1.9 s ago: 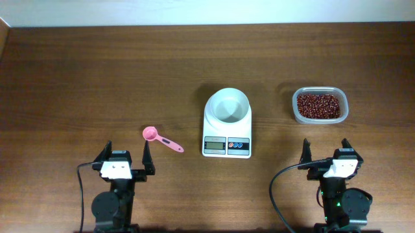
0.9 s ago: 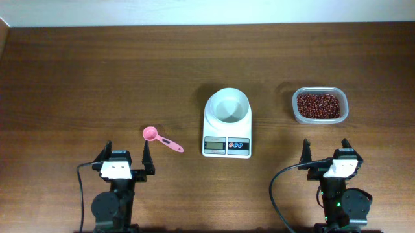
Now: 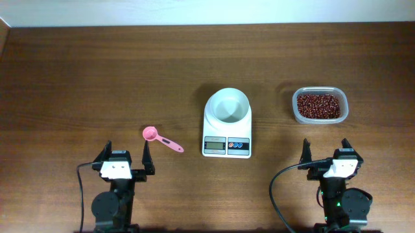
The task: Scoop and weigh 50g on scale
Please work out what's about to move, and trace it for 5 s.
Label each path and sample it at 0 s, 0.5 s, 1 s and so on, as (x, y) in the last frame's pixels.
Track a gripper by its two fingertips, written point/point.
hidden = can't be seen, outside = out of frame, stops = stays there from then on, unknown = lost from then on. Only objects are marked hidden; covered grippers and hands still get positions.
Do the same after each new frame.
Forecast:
robot's left gripper: (111, 142)/(146, 141) (109, 138)/(145, 137) (111, 136)/(147, 137) (104, 132)/(142, 134) (99, 114)/(138, 114) (128, 82)/(160, 85) (127, 95)/(157, 90) (121, 103)/(149, 87) (122, 131)/(143, 109) (128, 138)/(145, 115) (134, 147)/(145, 128)

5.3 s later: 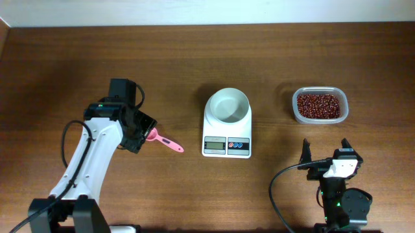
pink measuring scoop: (162, 138) (162, 138) (162, 139) (163, 140) (162, 128) (160, 123) (163, 129) (173, 133) (188, 135) (194, 139) (199, 142)
robot's left gripper: (141, 144)/(151, 128) (144, 150)/(153, 136) (146, 146)/(151, 139) (150, 141)/(150, 141) (149, 130)/(149, 130) (143, 126)/(143, 126) (145, 130)/(145, 130) (162, 138)/(162, 138) (172, 138)/(172, 138) (187, 146)/(187, 146) (186, 147)/(186, 147)
robot's right gripper: (306, 140)/(342, 139) (306, 140)/(342, 139) (306, 140)/(342, 139) (306, 140)/(342, 139) (306, 140)/(342, 139) (306, 140)/(342, 139) (306, 140)/(342, 139) (306, 140)/(342, 139) (306, 140)/(342, 139) (306, 140)/(342, 139) (292, 142)/(314, 141)

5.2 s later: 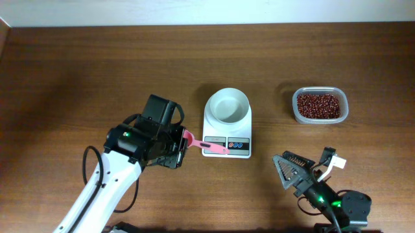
pink measuring scoop: (202, 144) (203, 148) (205, 151) (208, 155) (212, 157) (213, 158) (215, 159) (216, 161) (228, 147) (249, 122) (284, 117)
robot's left gripper: (186, 147)/(186, 147) (186, 147)/(186, 147) (185, 153)/(185, 153) (193, 158)/(193, 158) (194, 159)/(194, 159) (196, 161)/(196, 161) (194, 171)/(200, 153) (193, 175)/(205, 141) (169, 139)/(183, 109) (165, 138)/(179, 109) (163, 139)/(178, 109)
robot's right gripper: (276, 156)/(285, 152) (272, 151)/(277, 154) (226, 149)/(232, 147) (215, 152)/(218, 153) (209, 157)/(212, 158) (210, 157)/(211, 157) (211, 159)/(211, 159) (212, 160)/(212, 160) (209, 162)/(209, 162) (241, 126)/(241, 126) (303, 109)/(303, 109)

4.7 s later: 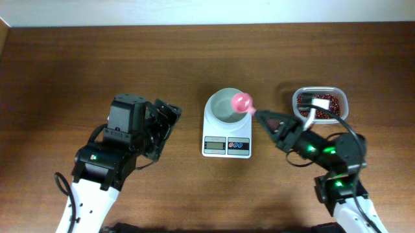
pink measuring scoop: (255, 113) (289, 124) (303, 146) (307, 152) (314, 147) (327, 136) (339, 125) (344, 117) (343, 111) (337, 107) (332, 106)
robot's left gripper: (164, 138)/(179, 109) (161, 142)/(176, 112) (160, 142)/(173, 117) (172, 140)/(172, 140) (204, 147)/(204, 147) (213, 150)/(213, 150) (204, 160)/(235, 145) stops
robot's right gripper: (259, 112)/(259, 112) (309, 120)/(309, 120) (306, 150)/(306, 150) (307, 150)/(307, 150) (309, 149)/(309, 149) (325, 131)/(325, 131) (338, 123)/(339, 123) (342, 118)/(342, 118) (342, 110)/(342, 110) (335, 104)/(335, 104) (330, 105)/(330, 105)

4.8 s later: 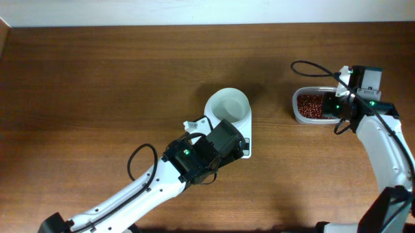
robot's left gripper: (204, 160)/(235, 145) (204, 160)/(235, 145) (204, 160)/(235, 145) (204, 160)/(235, 145) (205, 159)/(235, 145) (228, 144)/(228, 144) (233, 143)/(233, 143) stops
robot's right gripper: (331, 103)/(332, 103) (322, 107)/(323, 107) (334, 106)/(335, 106) (333, 102)/(333, 102) (333, 104)/(333, 104) (329, 108)/(329, 108) stops

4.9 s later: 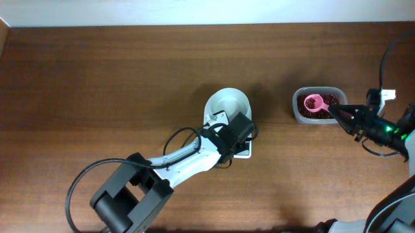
robot's left gripper: (231, 143)/(231, 143) (233, 145)/(233, 145) (232, 146)/(232, 146) (228, 139)/(236, 140) (216, 132)/(216, 132) (229, 142)/(229, 142) stops

